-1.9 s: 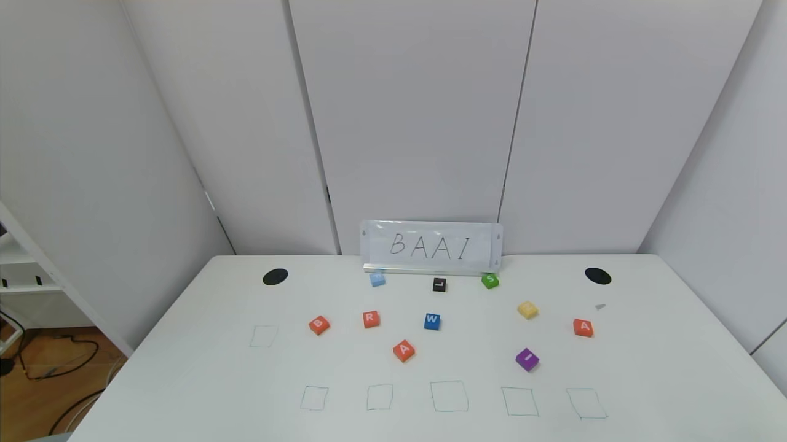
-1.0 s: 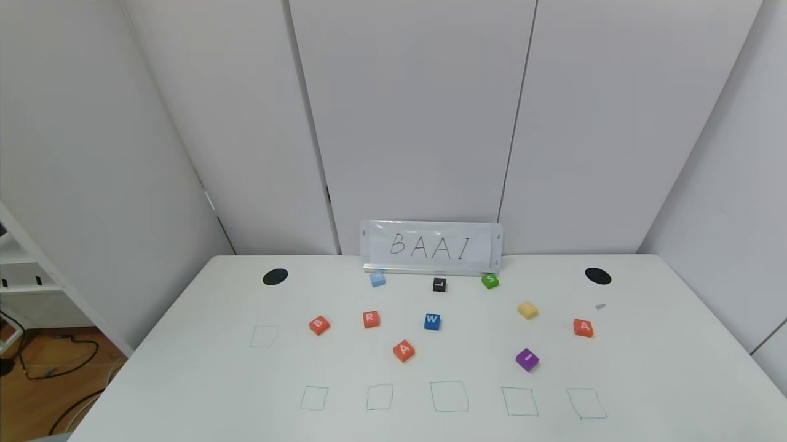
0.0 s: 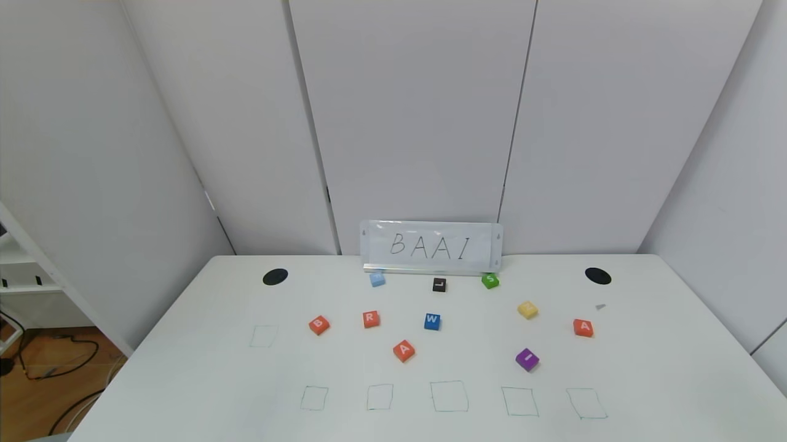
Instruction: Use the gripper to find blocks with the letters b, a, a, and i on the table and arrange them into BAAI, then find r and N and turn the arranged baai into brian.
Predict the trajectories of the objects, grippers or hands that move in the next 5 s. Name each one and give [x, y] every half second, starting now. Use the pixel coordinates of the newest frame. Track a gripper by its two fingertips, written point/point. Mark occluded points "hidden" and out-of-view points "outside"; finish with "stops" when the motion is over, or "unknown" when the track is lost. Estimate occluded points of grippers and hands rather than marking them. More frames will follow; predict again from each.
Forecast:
robot's left gripper: outside outside/[59, 398] [37, 311]/[132, 319] [102, 282]/[187, 284] [152, 291]/[225, 293] [180, 304]/[246, 306] [183, 314]/[248, 315] [187, 309]/[255, 310] [219, 306]/[286, 291] [242, 307]/[304, 282] [262, 314]/[317, 286]
robot's right gripper: outside outside [761, 312]/outside [684, 296]/[762, 294] [631, 283]/[702, 284] [608, 298]/[675, 298] [604, 302]/[669, 301] [607, 299]/[673, 298] stops

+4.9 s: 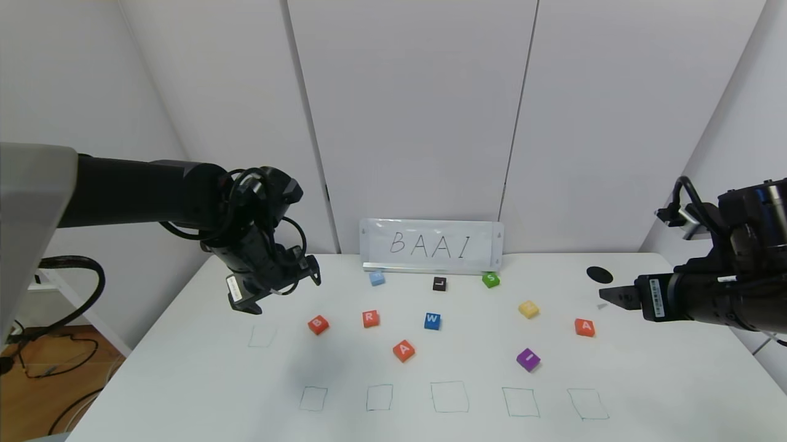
red letter B block: [320, 325] [320, 325] [320, 325] [320, 325] [318, 325] [315, 325] [313, 325] [310, 335] [308, 347] [306, 364] [305, 382]
robot's left gripper: [258, 312]/[315, 284] [275, 324]/[325, 295] [282, 337]/[328, 308] [285, 340]/[330, 312] [295, 339]/[325, 319] [306, 331]/[318, 323] [306, 330]/[317, 322] [302, 331]/[315, 325] [299, 348]/[314, 343] [295, 363]/[311, 361] [297, 382]/[313, 382]

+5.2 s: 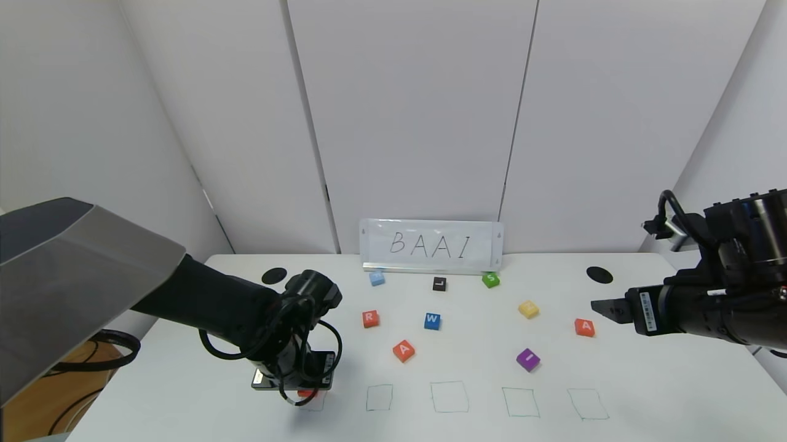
robot's left gripper: [299, 388]/[315, 387] [300, 394]/[316, 394] [302, 402]/[318, 401] [301, 403]/[317, 403] [292, 404]/[331, 403] [301, 386]/[353, 384] [315, 355]/[370, 349] [318, 343]/[376, 332] [343, 324]/[399, 310] [357, 328]/[409, 309] [364, 344]/[412, 319]

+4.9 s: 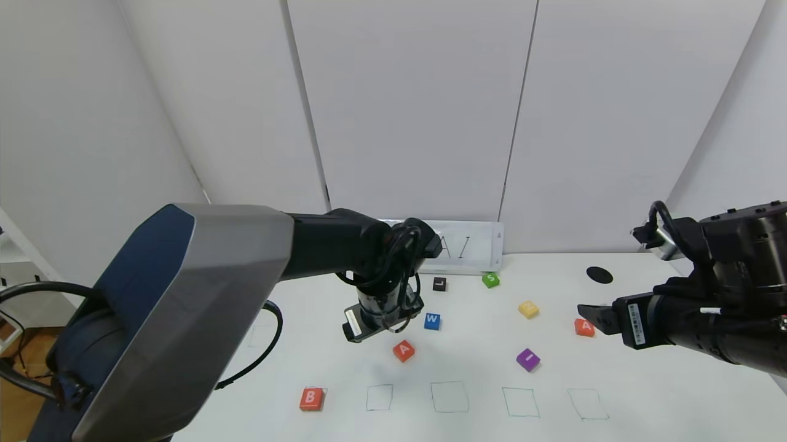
robot's left gripper: [361, 341]/[411, 316] [374, 353]/[419, 323] [374, 364]/[415, 330] [378, 366]/[418, 332] [378, 371]/[418, 338] [376, 371]/[416, 338] [383, 366]/[409, 344] [391, 360]/[402, 352] [390, 359]/[401, 350] [385, 358]/[399, 352] [383, 371]/[399, 369]

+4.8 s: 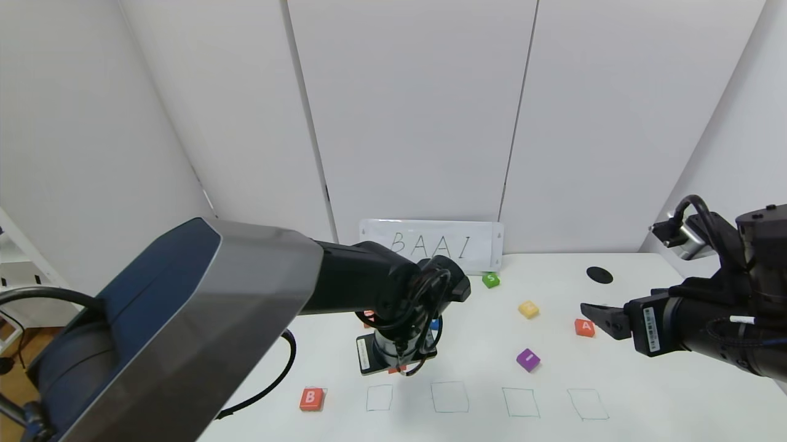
robot's left gripper: [387, 364]/[403, 360] [375, 377]/[391, 377] [376, 385]/[392, 386] [370, 398]/[386, 399] [374, 402]/[390, 402] [372, 403]/[388, 403] [371, 402]/[387, 403] [371, 400]/[386, 400] [369, 398]/[385, 398] [369, 398]/[385, 398] [359, 395]/[397, 395]

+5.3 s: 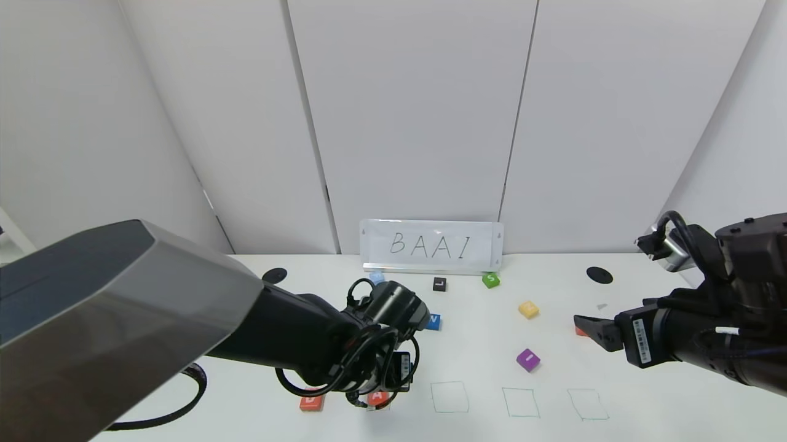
robot's left gripper: [357, 376]/[404, 376] [335, 332]/[391, 335] [289, 303]/[349, 308] [281, 299]/[340, 308] [269, 291]/[330, 302] [265, 290]/[327, 300] [266, 291]/[327, 303] [267, 292]/[328, 303] [267, 293]/[328, 305] stops
robot's right gripper: [582, 325]/[651, 309] [581, 322]/[650, 309] [592, 318]/[659, 318] [598, 318]/[662, 324] [593, 321]/[654, 328] [581, 313]/[635, 321] [569, 319]/[619, 326] [566, 325]/[616, 332] [562, 316]/[610, 323] [560, 319]/[608, 326] [571, 325]/[593, 328]

